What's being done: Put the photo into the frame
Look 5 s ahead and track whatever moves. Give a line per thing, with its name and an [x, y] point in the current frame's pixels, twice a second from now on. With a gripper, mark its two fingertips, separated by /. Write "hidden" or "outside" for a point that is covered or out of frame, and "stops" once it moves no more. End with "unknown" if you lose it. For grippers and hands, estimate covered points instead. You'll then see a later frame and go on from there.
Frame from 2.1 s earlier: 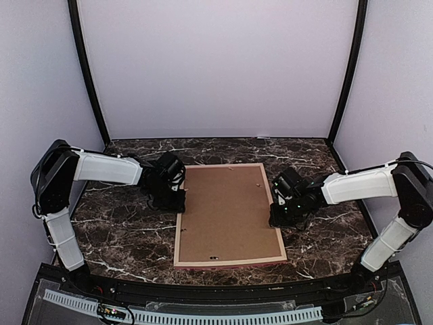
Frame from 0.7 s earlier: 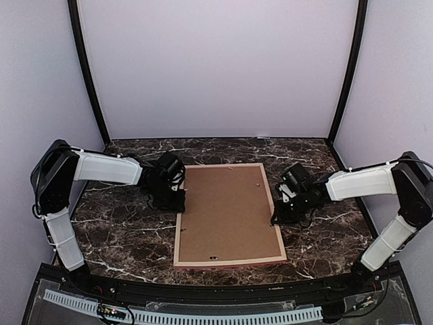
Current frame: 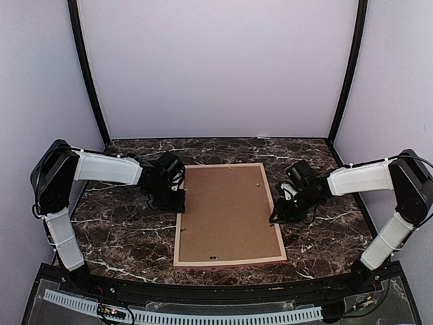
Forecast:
pink picture frame with cat photo: [226, 209] [224, 212] [221, 217] [219, 221] stops
robot's left gripper: [177, 210]/[183, 210] [177, 210]/[182, 210] [172, 213]/[176, 214] stops
robot's right gripper: [271, 220]/[280, 221] [269, 205]/[282, 207] [263, 188]/[278, 190] [257, 192]/[274, 192] [256, 199]/[272, 198] [256, 199]/[269, 198] [259, 196]/[267, 196] [260, 195]/[267, 196] [261, 195]/[268, 196] stops

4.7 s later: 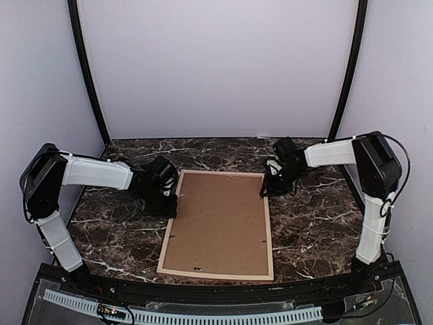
pink picture frame with cat photo: [219, 220] [219, 220] [219, 220] [219, 219] [224, 220] [227, 221] [227, 221] [227, 220] [228, 218] [230, 218] [231, 220]
robot's left gripper: [171, 215]/[176, 216] [171, 215]/[176, 216] [170, 215]/[178, 215] [167, 202]/[190, 204] [174, 169]/[194, 175] [185, 171]/[199, 180] [195, 176]/[203, 181] [197, 177]/[200, 179] [173, 191]/[177, 192] [166, 220]/[176, 219] [158, 211]/[179, 212]
robot's right gripper: [262, 195]/[269, 195] [264, 194]/[275, 195] [262, 212]/[276, 213] [264, 214]/[269, 214] [263, 204]/[267, 202] [263, 196]/[272, 191] [268, 195]/[279, 191] [273, 198]/[286, 197] [282, 203]/[299, 205] [285, 219]/[299, 221] [289, 214]/[294, 215]

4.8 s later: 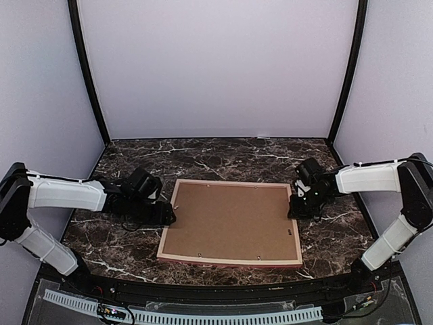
robot's left gripper: [155, 219]/[175, 219] [158, 204]/[177, 206] [164, 206]/[178, 208] [167, 205]/[175, 207] [168, 204]/[175, 206] [164, 206]/[176, 207] [164, 211]/[171, 212] stops
robot's right gripper: [289, 216]/[295, 216] [289, 214]/[294, 214] [288, 213]/[292, 213] [288, 213]/[292, 213] [288, 212]/[292, 212] [286, 211]/[292, 211] [285, 211]/[294, 211] [282, 211]/[296, 211] [281, 228]/[295, 227] [283, 228]/[292, 228] [286, 228]/[291, 227]

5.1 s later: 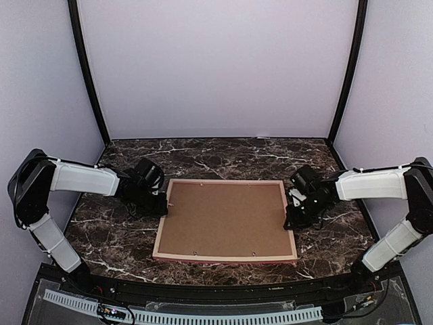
pink picture frame with cat photo: [225, 218] [224, 216] [224, 216] [224, 216] [219, 213] [216, 213] [213, 213] [210, 215] [210, 218] [210, 216] [209, 214]
robot's left gripper: [163, 213]/[167, 213] [162, 212]/[167, 212] [159, 212]/[168, 212] [151, 203]/[170, 202] [172, 198]/[192, 203] [193, 211]/[213, 225] [213, 217]/[229, 248] [218, 233]/[227, 264] [221, 234]/[227, 256] [221, 244]/[223, 253] [223, 236]/[225, 244]
robot's right gripper: [285, 227]/[291, 227] [279, 223]/[291, 223] [283, 232]/[297, 233] [286, 234]/[293, 235] [283, 227]/[287, 227] [277, 220]/[280, 220] [280, 220]/[284, 220] [279, 220]/[283, 220] [280, 222]/[284, 222] [276, 220]/[284, 220] [275, 187]/[284, 189]

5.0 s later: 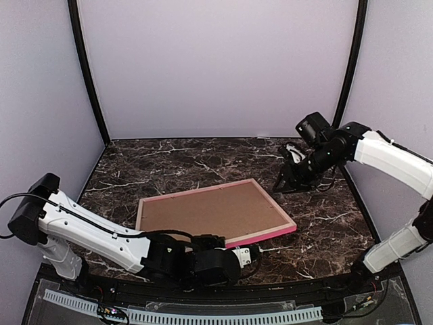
pink picture frame with cat photo: [209, 215] [198, 191] [188, 170] [179, 182] [181, 190] [185, 192] [187, 192] [189, 192] [193, 187] [205, 180] [224, 166]
robot's left gripper: [223, 238]/[225, 245] [225, 208]/[227, 218] [184, 154]/[187, 164] [172, 158]/[174, 167] [184, 162]/[185, 170] [190, 167]/[190, 174] [189, 167]/[189, 175] [189, 167]/[189, 174] [190, 167]/[189, 176] [175, 129]/[181, 168] [136, 107]/[159, 133]
robot's right gripper: [274, 191]/[283, 192] [288, 143]/[300, 146] [293, 134]/[303, 134] [275, 146]/[284, 135] [240, 155]/[251, 135] [232, 171]/[239, 152] [235, 173]/[238, 160] [235, 176]/[238, 163] [236, 180]/[238, 171] [239, 175]/[242, 167] [254, 141]/[258, 139]

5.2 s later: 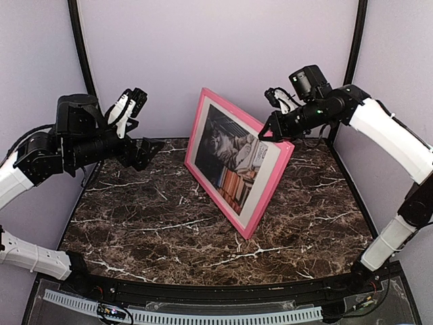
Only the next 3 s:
pink picture frame with cat photo: [231, 160] [234, 171] [234, 188] [233, 194] [232, 199] stops
robot's left gripper: [137, 124]/[163, 144] [150, 154]/[177, 167] [157, 161]/[182, 174] [155, 165]/[180, 177] [145, 162]/[171, 174] [111, 165]/[138, 167] [99, 164]/[126, 166]
robot's right gripper: [259, 137]/[264, 138] [270, 162]/[274, 165] [275, 204]/[281, 211] [276, 211]/[283, 219] [280, 195]/[291, 203] [283, 174]/[309, 175] [297, 166]/[324, 162]

